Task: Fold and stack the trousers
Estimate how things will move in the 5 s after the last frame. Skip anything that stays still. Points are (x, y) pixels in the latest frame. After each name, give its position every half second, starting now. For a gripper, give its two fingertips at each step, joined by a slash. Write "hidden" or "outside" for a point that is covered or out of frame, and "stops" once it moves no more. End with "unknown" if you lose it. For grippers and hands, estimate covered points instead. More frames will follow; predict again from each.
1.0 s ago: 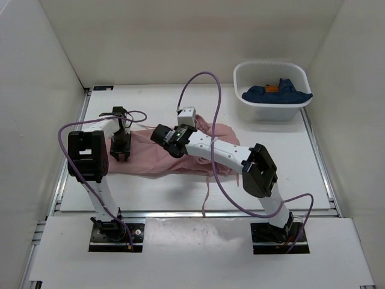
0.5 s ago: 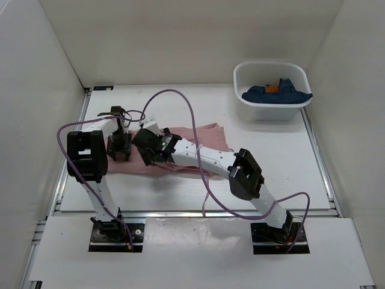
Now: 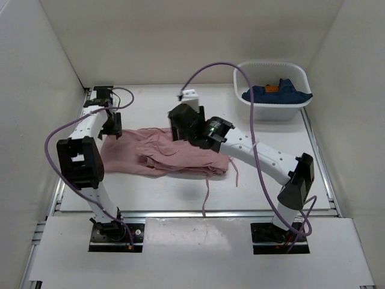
pink trousers: (166, 152) (167, 152) (169, 152) (184, 150) (203, 146) (194, 148) (189, 150) (174, 147) (168, 145) (163, 146) (178, 142)
robot's left gripper: (103, 139)/(117, 138) (138, 152)/(150, 156) (140, 155)/(152, 159) (136, 145)/(151, 149) (146, 153)/(160, 157) (158, 157)/(159, 157) (153, 159)/(157, 159) (117, 132)/(134, 132) (131, 119)/(149, 121) (127, 142)/(142, 143) (132, 155)/(150, 155)
robot's right gripper: (176, 131)/(193, 128) (210, 155)/(225, 157) (209, 159)/(228, 163) (228, 162)/(228, 162) (230, 130)/(232, 130) (178, 136)/(179, 136) (159, 134)/(172, 134) (156, 129)/(175, 126) (197, 150)/(214, 156) (193, 149)/(194, 151) (200, 120)/(205, 123)

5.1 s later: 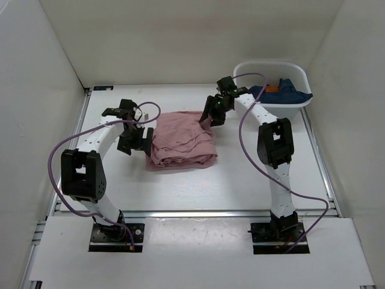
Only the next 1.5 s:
robot's left gripper: (132, 154)/(150, 155) (127, 141)/(145, 141) (78, 141)/(99, 135) (72, 148)/(94, 141)
robot's right gripper: (200, 122)/(209, 127) (212, 117)/(230, 122) (252, 135)/(275, 140) (258, 134)/(282, 138)

